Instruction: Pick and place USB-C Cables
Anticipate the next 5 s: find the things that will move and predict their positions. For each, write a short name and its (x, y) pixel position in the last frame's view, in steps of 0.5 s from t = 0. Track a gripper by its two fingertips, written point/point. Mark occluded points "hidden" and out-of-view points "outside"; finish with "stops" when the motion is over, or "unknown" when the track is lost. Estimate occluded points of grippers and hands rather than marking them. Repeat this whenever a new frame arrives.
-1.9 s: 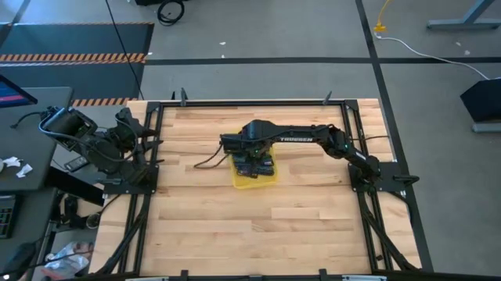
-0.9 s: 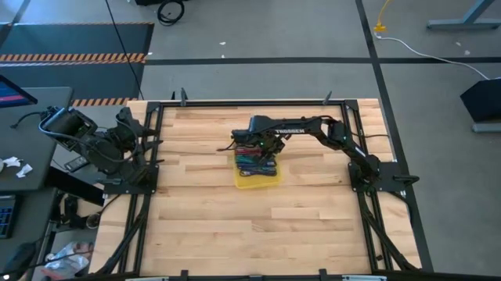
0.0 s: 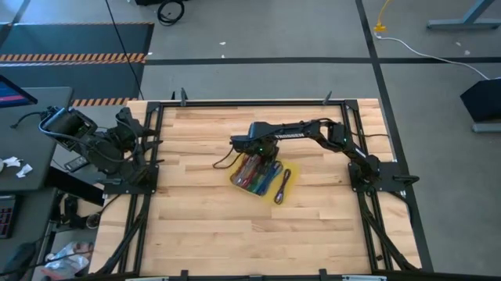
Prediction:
yellow plastic tray: (264, 177) (250, 172) (248, 176) stops
purple coiled cable: (283, 187) (273, 176) (271, 180) stops
robot's left gripper: (161, 133)/(163, 141) (161, 134)/(163, 141) (161, 134)/(163, 141) (161, 134)/(163, 141) (161, 134)/(163, 141) (167, 148)/(169, 155) (178, 179)/(178, 181) (183, 193)/(183, 193) (183, 165)/(183, 165) (184, 153)/(184, 153) (186, 157)/(186, 157)
robot's right gripper: (274, 159)/(274, 159) (257, 152)/(257, 152) (252, 157)/(252, 157) (252, 160)/(252, 160) (249, 159)/(249, 156) (252, 139)/(252, 137) (318, 126)/(318, 126) (357, 195)/(355, 193) (373, 171)/(371, 169) (369, 166)/(368, 165) (349, 173)/(348, 172)

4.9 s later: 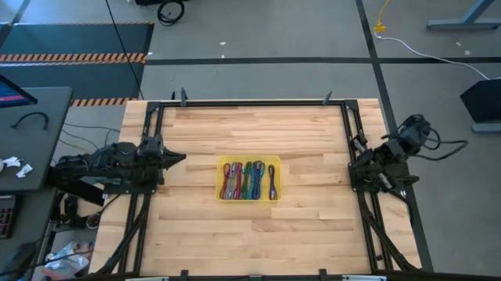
robot's left gripper: (186, 156)/(186, 156) (198, 166)/(198, 166) stops
robot's right gripper: (353, 171)/(352, 169) (341, 181)/(340, 180) (323, 185)/(322, 183) (317, 183)/(317, 181) stops

